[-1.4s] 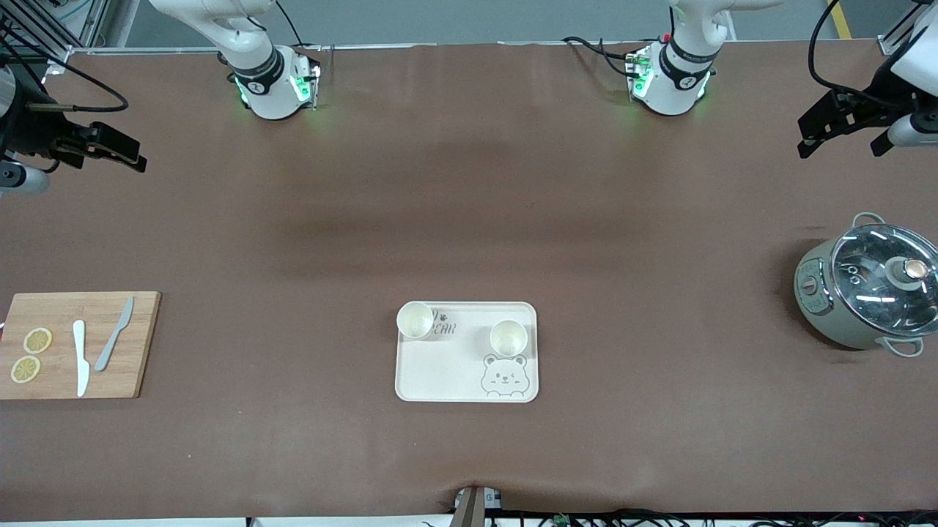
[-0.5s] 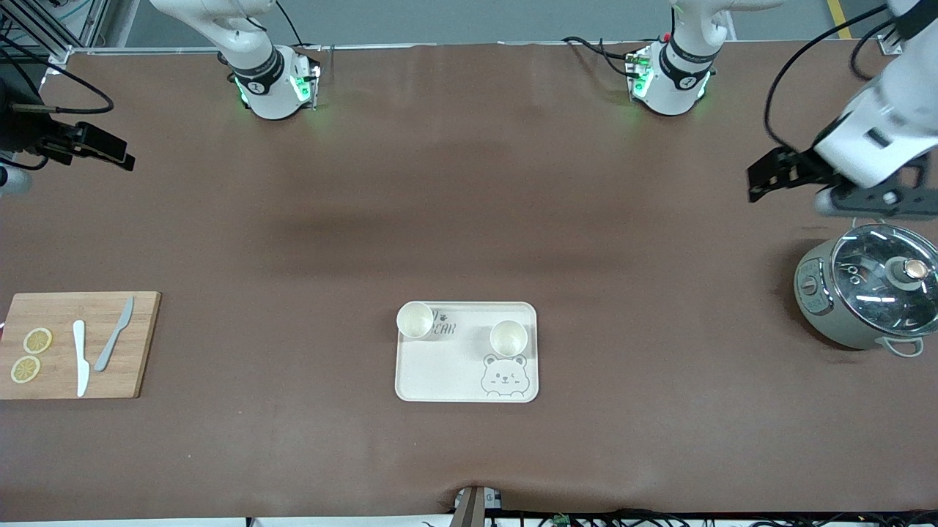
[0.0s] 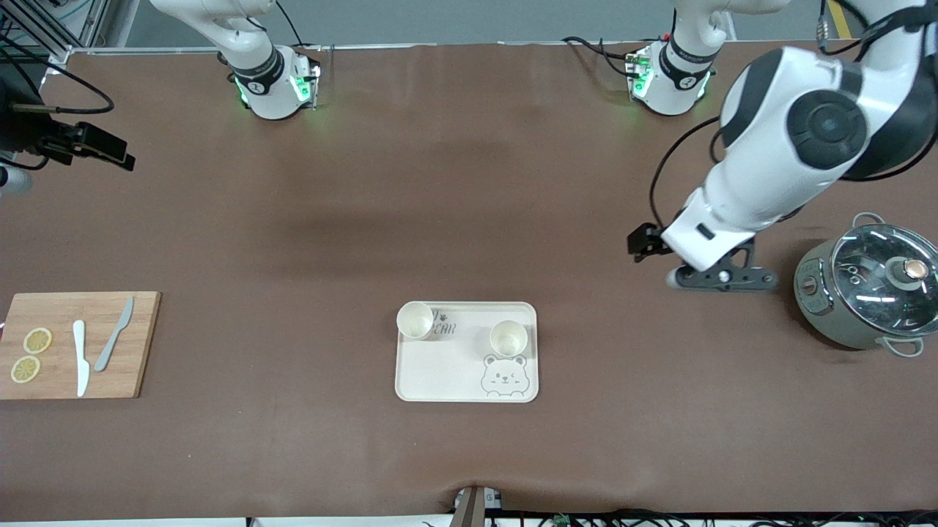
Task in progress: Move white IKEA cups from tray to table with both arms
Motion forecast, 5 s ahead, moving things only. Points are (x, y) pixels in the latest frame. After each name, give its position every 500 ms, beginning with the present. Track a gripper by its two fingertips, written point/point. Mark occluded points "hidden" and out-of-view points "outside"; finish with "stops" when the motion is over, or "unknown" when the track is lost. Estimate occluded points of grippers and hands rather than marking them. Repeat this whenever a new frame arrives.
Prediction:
white cup: (509, 338) (509, 338) (509, 338) (509, 338) (509, 338) (530, 340) (561, 337) (634, 312) (675, 292) (690, 283) (698, 278)
robot's left gripper: (639, 257)/(693, 259) (587, 290)/(636, 285) (527, 312)/(569, 299) (517, 336)/(543, 327) (509, 336)/(527, 330) (518, 338)/(519, 337) (576, 333)/(578, 332) (648, 304)/(650, 303) (696, 279)/(697, 278) (721, 277)/(722, 276) (710, 274)/(712, 272)
robot's right gripper: (75, 160)/(132, 165) (83, 167)/(138, 172) (91, 181)/(145, 187) (69, 197)/(121, 207) (88, 221)/(137, 230) (154, 232)/(193, 250) (221, 245)/(256, 266) (315, 268)/(344, 297) (364, 287)/(385, 320) (393, 288)/(410, 320) (408, 290)/(418, 305)

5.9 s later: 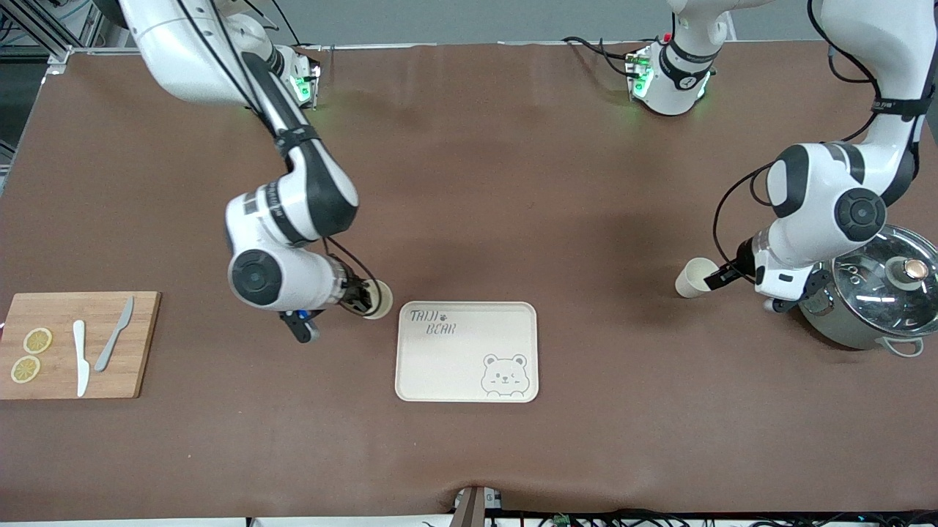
white cup: (372, 299) (310, 279) (248, 259) (222, 250) stops
robot's left gripper: (709, 282)/(735, 266) (726, 273)/(761, 251) (746, 262)/(785, 238) (763, 236)/(809, 212) (797, 224)/(847, 199) (831, 207)/(893, 194) (848, 165)/(916, 157) (838, 161)/(905, 154) (828, 166)/(895, 159) (827, 159)/(894, 153) (816, 156)/(883, 150)
robot's right gripper: (364, 284)/(365, 285) (295, 264)/(296, 265) (219, 249)/(221, 249) (201, 257)/(203, 257) (201, 253)/(203, 253) (203, 250)/(207, 249) (159, 247)/(191, 244) (115, 294)/(165, 284) (64, 233)/(128, 216) (32, 186)/(98, 172) (47, 176)/(110, 162)

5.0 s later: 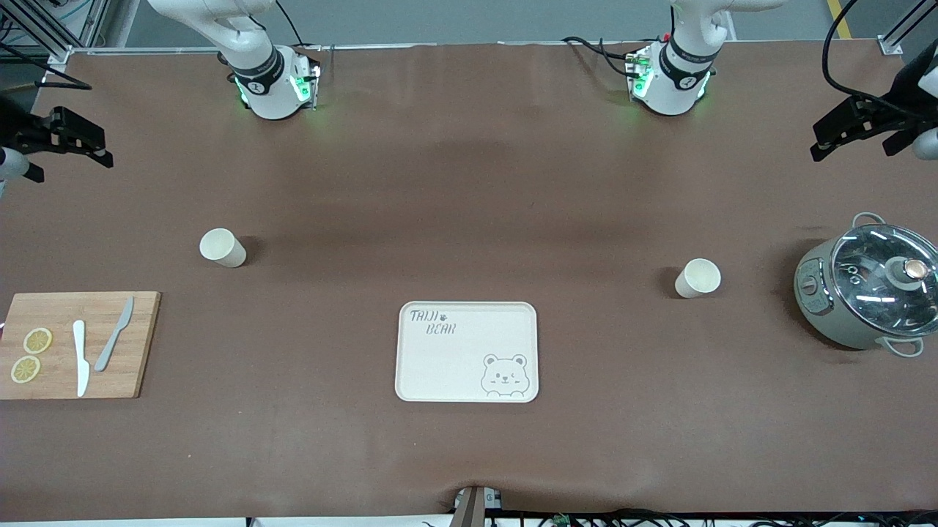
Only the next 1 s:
robot's left gripper: (816, 156)/(883, 150) (782, 158)/(846, 152) (786, 158)/(852, 154)

